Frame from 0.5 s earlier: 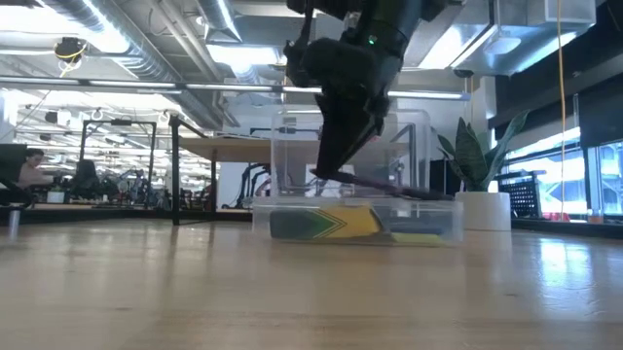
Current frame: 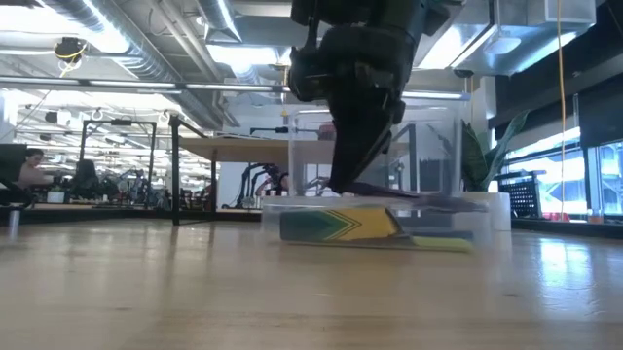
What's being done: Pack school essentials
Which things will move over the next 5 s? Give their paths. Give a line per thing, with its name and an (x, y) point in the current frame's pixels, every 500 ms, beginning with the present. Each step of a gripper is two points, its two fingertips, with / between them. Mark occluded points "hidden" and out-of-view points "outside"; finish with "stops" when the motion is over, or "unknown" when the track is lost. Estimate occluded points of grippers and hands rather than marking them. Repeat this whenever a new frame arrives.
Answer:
purple pen: (409, 197) (405, 179) (401, 161) (400, 162) (400, 177) (395, 202) (391, 223) stops
clear plastic pencil box with lid: (376, 183) (382, 182) (389, 182) (391, 179) (390, 177) (390, 179) stops
green and yellow crayon box: (339, 225) (342, 225) (344, 225) (346, 218) (345, 210) (343, 218) (342, 224) stops
highlighter with yellow cap: (399, 242) (404, 243) (409, 245) (410, 238) (408, 231) (406, 239) (405, 246) stops
marker with blue cap: (407, 233) (414, 234) (421, 235) (423, 231) (422, 227) (422, 231) stops
robot's right gripper: (335, 188)/(336, 191) (337, 166)/(338, 169) (329, 132)/(331, 135) (343, 162)/(345, 162) (348, 169)/(350, 169) (347, 169)/(351, 168) (321, 116)/(327, 120) outside outside outside outside

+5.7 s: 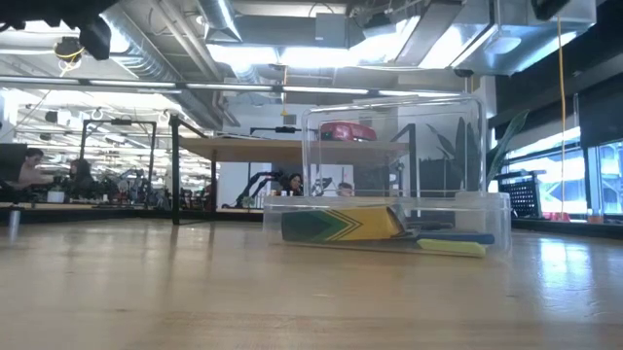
robot's left gripper: outside (138, 26)/(138, 26) (143, 62)/(143, 62) stops
robot's right gripper: outside outside outside (550, 50)/(548, 51) (542, 53)/(540, 55) stops

